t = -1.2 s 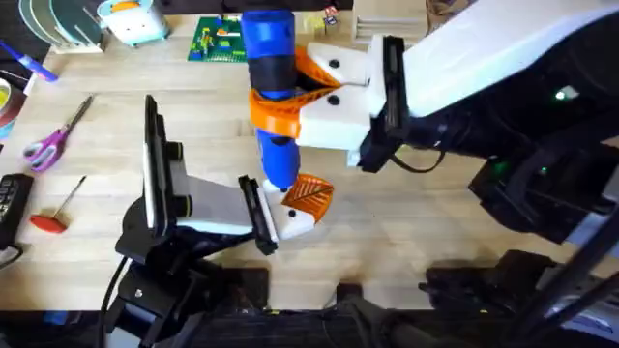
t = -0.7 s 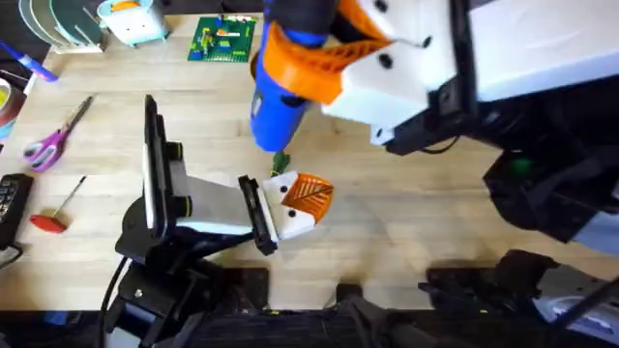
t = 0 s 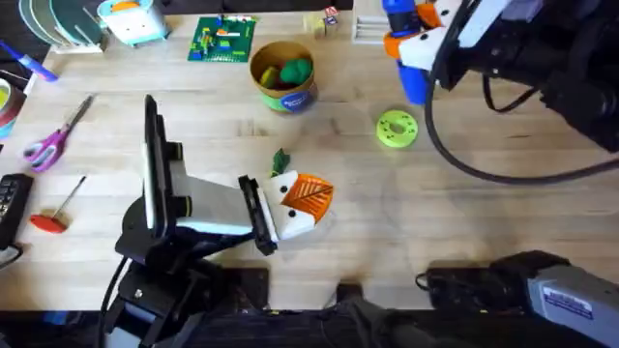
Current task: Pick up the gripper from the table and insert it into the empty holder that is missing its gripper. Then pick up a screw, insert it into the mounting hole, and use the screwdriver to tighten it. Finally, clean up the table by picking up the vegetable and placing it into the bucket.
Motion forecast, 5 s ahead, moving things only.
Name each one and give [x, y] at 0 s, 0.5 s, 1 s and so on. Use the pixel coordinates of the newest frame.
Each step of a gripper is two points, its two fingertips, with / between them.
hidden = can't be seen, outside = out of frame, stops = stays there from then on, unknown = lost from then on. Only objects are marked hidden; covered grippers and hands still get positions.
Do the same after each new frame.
blue electric screwdriver: [406, 43] [461, 73] hidden hidden [440, 87] stops
left gripper: [334, 187]/[334, 190] [334, 187]/[334, 190] [334, 187]/[334, 190] [331, 183]/[336, 194] [329, 179]/[338, 198] [318, 160]/[344, 208] [280, 167]/[319, 189] [254, 173]/[300, 179] [248, 170]/[293, 175] [255, 166]/[298, 174] [262, 164]/[299, 173]
right gripper: [385, 43]/[400, 16] [451, 82]/[455, 61] [439, 95]/[442, 76] [433, 95]/[438, 74] [427, 96]/[433, 72] [410, 96]/[416, 84] [402, 98]/[407, 89] [403, 99]/[408, 91] stops

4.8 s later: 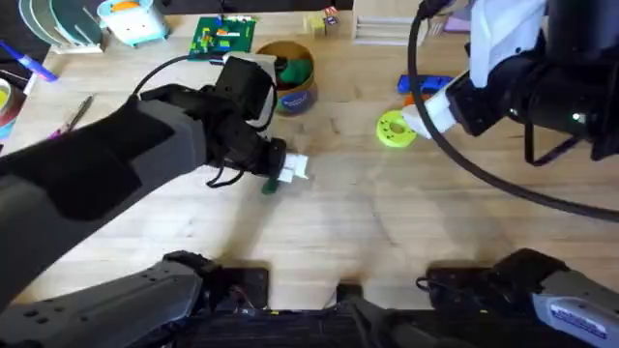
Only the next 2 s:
green toy vegetable: [276, 171] [278, 172] [280, 172] [279, 151] [266, 43]
left gripper: [259, 163]/[301, 173] [265, 165]/[296, 173] [272, 167]/[292, 173] [274, 147]/[286, 151] [261, 38]/[273, 42]

